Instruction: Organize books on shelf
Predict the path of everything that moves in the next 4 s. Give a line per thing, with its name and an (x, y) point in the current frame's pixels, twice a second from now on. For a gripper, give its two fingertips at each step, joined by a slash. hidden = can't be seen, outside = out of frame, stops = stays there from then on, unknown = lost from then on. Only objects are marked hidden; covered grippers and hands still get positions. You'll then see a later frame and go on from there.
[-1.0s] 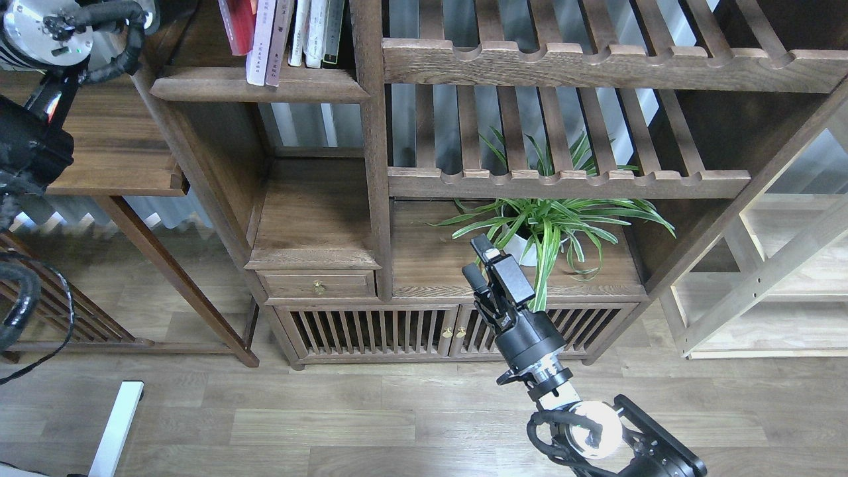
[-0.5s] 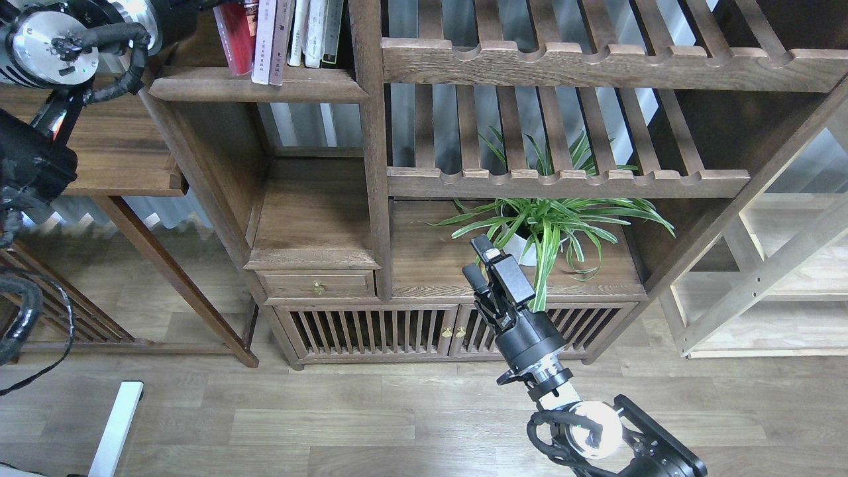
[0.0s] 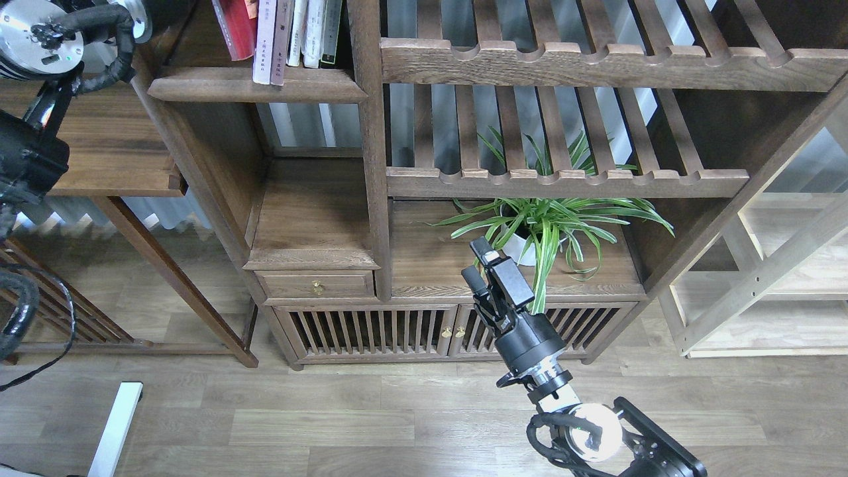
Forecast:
red book: (236, 21) (233, 38) stops
robot's left gripper: outside/(259, 2) outside/(262, 6) outside outside outside/(200, 17) (201, 79)/(266, 150) (251, 202)/(308, 242) (280, 217)/(333, 260) unknown
robot's right gripper: (494, 244)/(442, 269) (494, 243)/(442, 268) (494, 243)/(442, 268) (489, 239)/(436, 264) (469, 223)/(415, 253) (467, 214)/(412, 244) (467, 214)/(411, 245) (454, 225)/(399, 258) unknown

